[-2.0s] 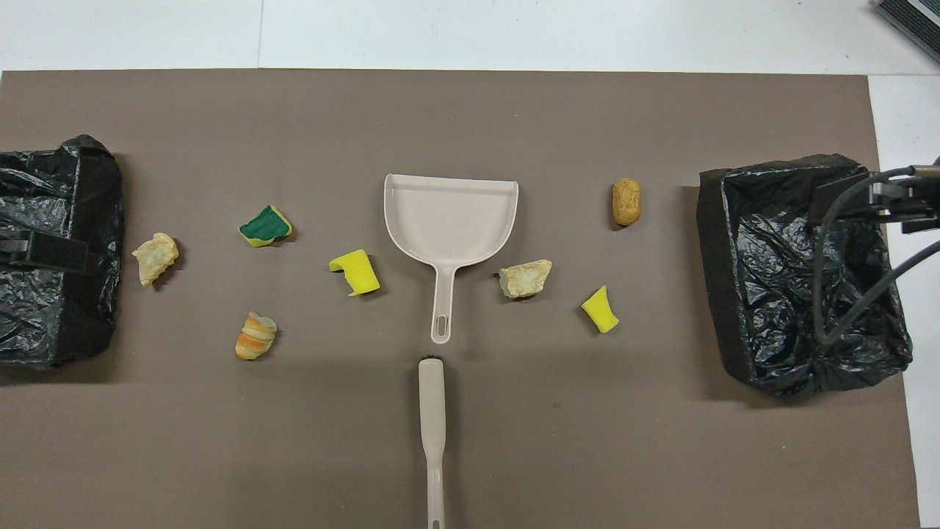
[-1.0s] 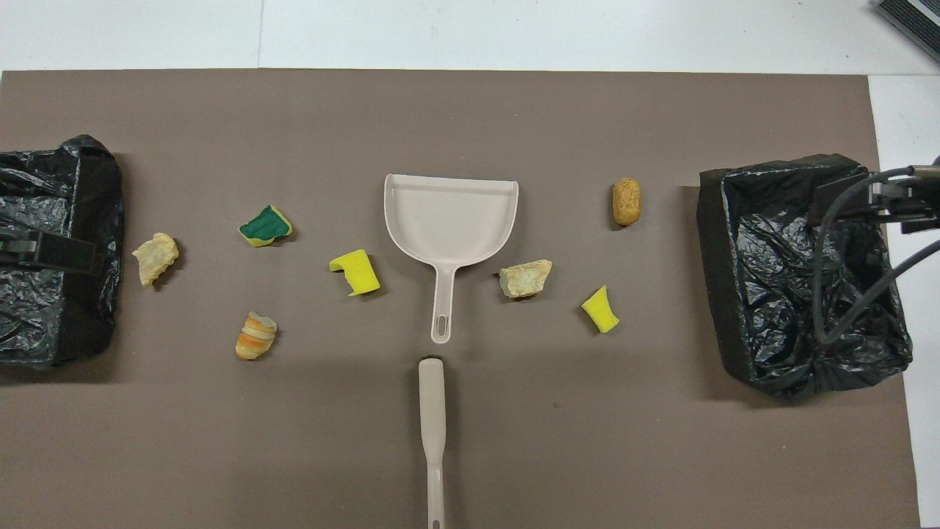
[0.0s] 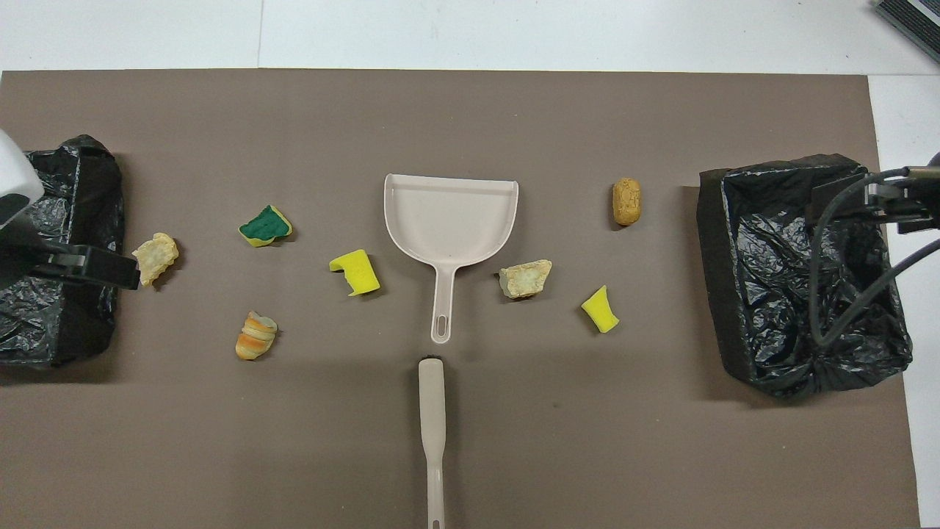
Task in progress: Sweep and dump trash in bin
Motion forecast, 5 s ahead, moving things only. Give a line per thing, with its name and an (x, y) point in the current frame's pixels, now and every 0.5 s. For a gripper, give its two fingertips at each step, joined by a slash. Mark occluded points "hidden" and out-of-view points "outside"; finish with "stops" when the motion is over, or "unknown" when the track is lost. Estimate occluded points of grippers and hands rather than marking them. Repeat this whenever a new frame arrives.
beige hand brush: (433, 441) (433, 441) (433, 441) (433, 441) (433, 441) (422, 432) (380, 403) (321, 363) (212, 298) (144, 264) (159, 259)
robot's left gripper: (127, 277)/(46, 270) (258, 297)/(186, 289) (363, 364)/(298, 354) (435, 442)/(378, 428) (460, 482)/(406, 472) (445, 476)/(423, 474) (424, 475)/(407, 475) (337, 386)/(320, 391) (216, 320)/(199, 325) (138, 285)/(119, 286) (163, 285)/(146, 287)
robot's right gripper: (900, 222)/(812, 215) (900, 216)/(812, 209) (900, 216)/(812, 209) (900, 216)/(812, 210) (890, 216)/(802, 211) (876, 208)/(788, 204) (702, 195)/(626, 188) (554, 232)/(486, 226) (469, 279)/(411, 274) (488, 291)/(434, 287) (472, 294)/(447, 293)

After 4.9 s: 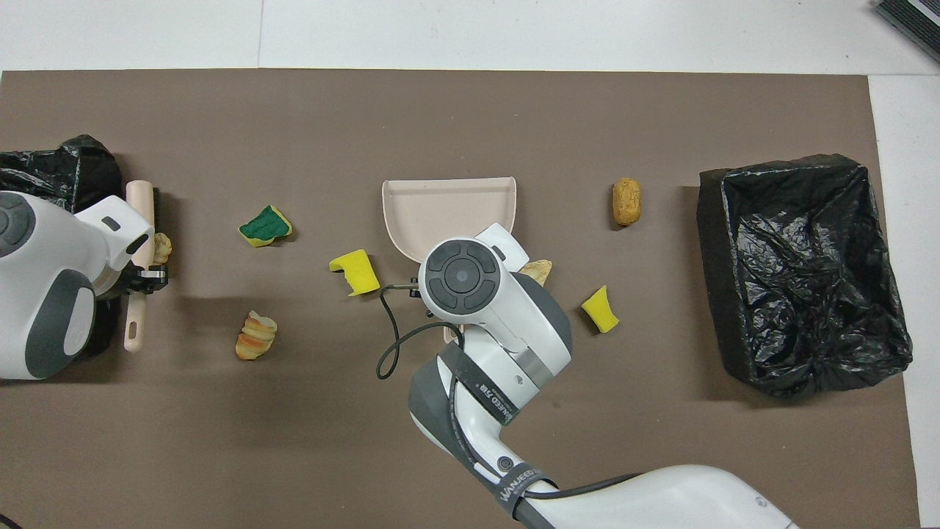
beige dustpan: (449, 232) (454, 235) (441, 213) (452, 223) (456, 251) (452, 265) (440, 266) (436, 267) (432, 270) (428, 276) (423, 285)
beige hand brush: (138, 260) (218, 257) (173, 229) (189, 247) (230, 256) (266, 265) (313, 288) (385, 317) (330, 301) (261, 347) (247, 386)
pale crumbly chunk: (154, 253) (223, 253) (243, 250) (247, 250) (268, 256) (296, 269) (341, 294) (413, 314) (416, 311) (416, 317) (412, 327)
green and yellow sponge piece: (266, 226) (266, 226) (281, 221) (285, 220) (294, 219) (310, 223) (358, 241) (424, 259) (418, 252) (413, 258) (408, 268)
L-shaped yellow sponge piece: (355, 272) (355, 272) (355, 272) (355, 272) (355, 272) (355, 272) (373, 275) (438, 290) (441, 283) (438, 288) (434, 297)
robot's left gripper: (144, 285)/(127, 287) (226, 283)/(210, 284) (185, 249)/(168, 251) (187, 278)/(171, 279) (238, 281)/(223, 280) (269, 292)/(254, 289) (313, 315)/(299, 311) (390, 345)/(376, 342) (351, 320)/(335, 325) (259, 333)/(246, 344) (264, 397)/(250, 407)
robot's right gripper: (479, 294)/(442, 291) (463, 298)/(444, 297) (483, 268)/(465, 277) (529, 253)/(518, 270) (537, 250)/(534, 270) (526, 259)/(525, 278) (510, 256)/(510, 275) (505, 258)/(505, 277) (501, 253)/(502, 272) (496, 252)/(498, 271) (490, 262)/(493, 281)

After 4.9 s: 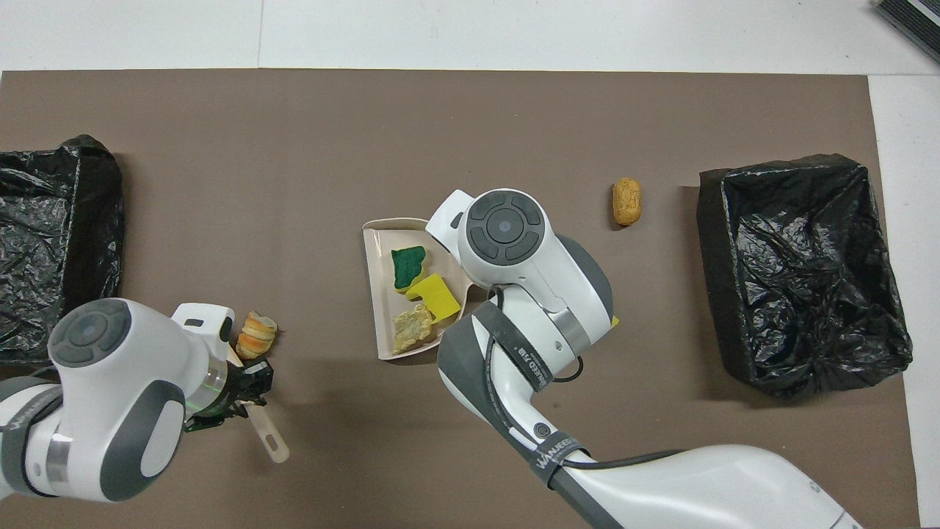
beige dustpan: (423, 285) (421, 287) (420, 288) (421, 287) (439, 269) (486, 248) (618, 226) (778, 229) (852, 268) (844, 279) (862, 281)
beige hand brush: (239, 388) (303, 370) (361, 353) (355, 333) (294, 303) (266, 295) (328, 354) (392, 425) (407, 450) stops
pale crumbly chunk: (413, 326) (410, 329) (411, 333) (412, 331) (429, 315) (474, 297) (600, 281) (750, 284) (822, 320) (794, 328) (768, 326)
green and yellow sponge piece: (408, 267) (407, 270) (416, 256) (415, 253) (436, 233) (484, 212) (613, 189) (767, 190) (835, 229) (815, 246) (805, 257)
L-shaped yellow sponge piece: (435, 297) (432, 299) (439, 295) (439, 294) (460, 278) (509, 260) (640, 242) (796, 245) (868, 281) (836, 295) (809, 306)
orange striped croissant piece: (256, 336) (320, 317) (398, 291) (399, 291) (418, 273) (464, 254) (589, 235) (741, 237) (810, 276) (778, 287) (749, 288)
robot's left gripper: (256, 398)/(242, 408) (308, 386)/(293, 390) (376, 377)/(361, 379) (364, 357)/(349, 360) (296, 320)/(280, 323) (272, 317)/(255, 320) (345, 380)/(328, 383) (405, 455)/(388, 458) (420, 480)/(405, 483) (429, 467)/(388, 476) (380, 381)/(324, 400)
robot's right gripper: (491, 260)/(494, 280) (488, 266)/(490, 285) (487, 266)/(489, 285) (486, 265)/(488, 284) (488, 259)/(490, 279) (564, 232)/(565, 253) (724, 203)/(725, 226) (895, 213)/(895, 237) outside outside outside

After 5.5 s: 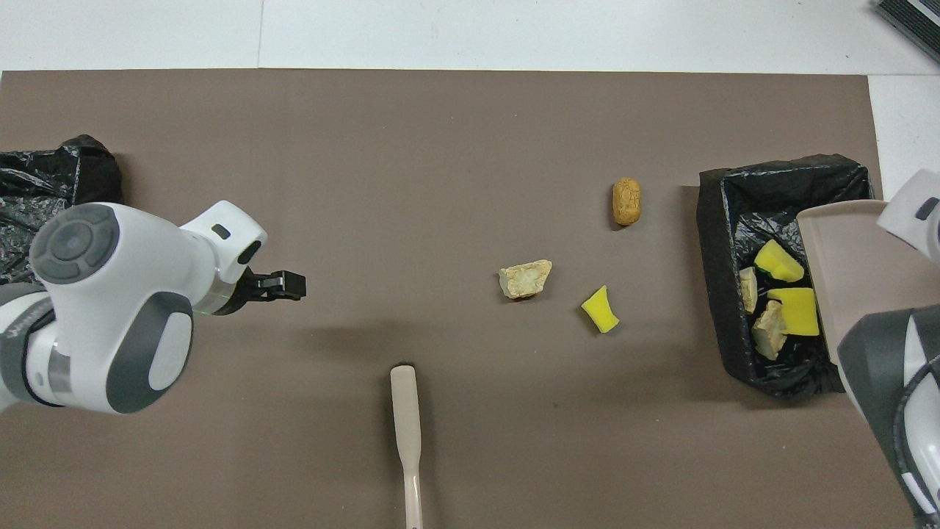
beige dustpan: (881, 282) (856, 254) (795, 210) (659, 155) (554, 133) (457, 151) (407, 190) (397, 207) stops
robot's left gripper: (294, 291)/(236, 299) (201, 249)/(137, 249) (151, 243)/(79, 239) (138, 241)/(63, 236) (137, 241)/(62, 236) (138, 241)/(63, 236) (141, 242)/(66, 236) (143, 243)/(69, 237) (143, 243)/(69, 237) (174, 225)/(105, 218) (302, 221)/(243, 214)
robot's right gripper: outside outside (920, 200)/(913, 228) (742, 202)/(723, 221) (590, 190)/(568, 197) (462, 219)/(442, 220) (415, 251)/(396, 252) (410, 259)/(391, 260) (415, 257)/(384, 258) (459, 202)/(398, 198) (625, 160)/(554, 143)

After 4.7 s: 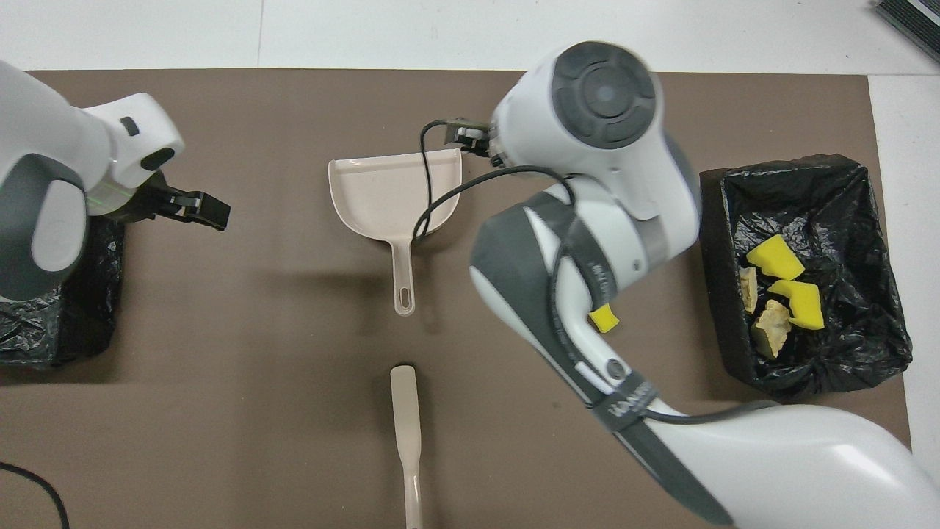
beige dustpan: (397, 207) (397, 207) (397, 207) (397, 207) (397, 207) (394, 204) (367, 183) (277, 160) (244, 202) (250, 230) (251, 233)
robot's left gripper: (222, 221)/(157, 211) (357, 236)/(301, 232) (426, 258)/(372, 259) (422, 262)/(378, 264) (414, 269)/(380, 270) (405, 268)/(387, 269) (350, 242)/(332, 238) (223, 222)/(207, 212) (155, 242)/(147, 226) (149, 259)/(146, 241) (152, 260)/(149, 242)
robot's right gripper: (538, 158)/(474, 144) (701, 178)/(621, 165) (790, 221)/(703, 217) (800, 261)/(715, 258) (802, 269)/(716, 267) (808, 244)/(722, 241) (802, 243)/(716, 240) (729, 293)/(645, 300) (582, 424)/(502, 430) (472, 495)/(405, 498) (441, 510)/(383, 515)

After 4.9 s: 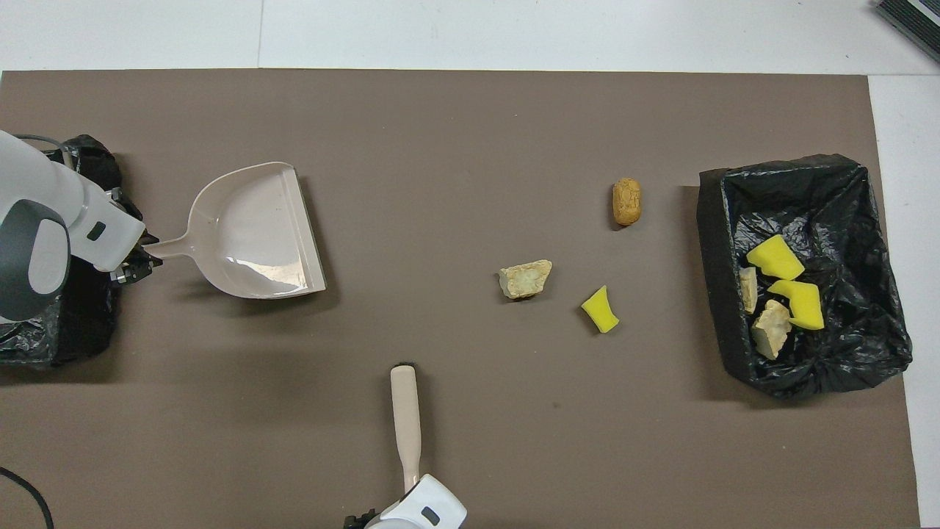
beige dustpan: (251, 234) (251, 232) (252, 229) (270, 228) (344, 240) (384, 259) (388, 271) (391, 276) (395, 281) stops
beige hand brush: (408, 450) (408, 450) (414, 444) (471, 365) (561, 273) (645, 196) (664, 209) (608, 240) (580, 271) (646, 306) (602, 306)
brown oblong nugget: (627, 201) (627, 201) (627, 201) (627, 201) (627, 201) (627, 201) (622, 203) (569, 224) (526, 241) stops
small yellow sponge wedge: (599, 309) (599, 309) (599, 309) (599, 309) (599, 309) (599, 309) (599, 309) hidden hidden (596, 307) (573, 293)
robot's left gripper: (152, 260)/(149, 242) (153, 259)/(149, 241) (155, 257)/(151, 239) (173, 253)/(170, 235) (263, 266)/(259, 248) (301, 285)/(297, 267) (308, 301)/(303, 283) (309, 305)/(304, 287) (316, 312)/(311, 294) stops
robot's right gripper: (437, 510)/(377, 515) (442, 511)/(393, 515) (427, 507)/(411, 508) (471, 428)/(455, 427) (564, 330)/(547, 328) (662, 250)/(646, 249) (682, 260)/(667, 261) (608, 301)/(593, 303) (601, 318)/(585, 320) (674, 375)/(657, 374) (637, 391)/(622, 388)

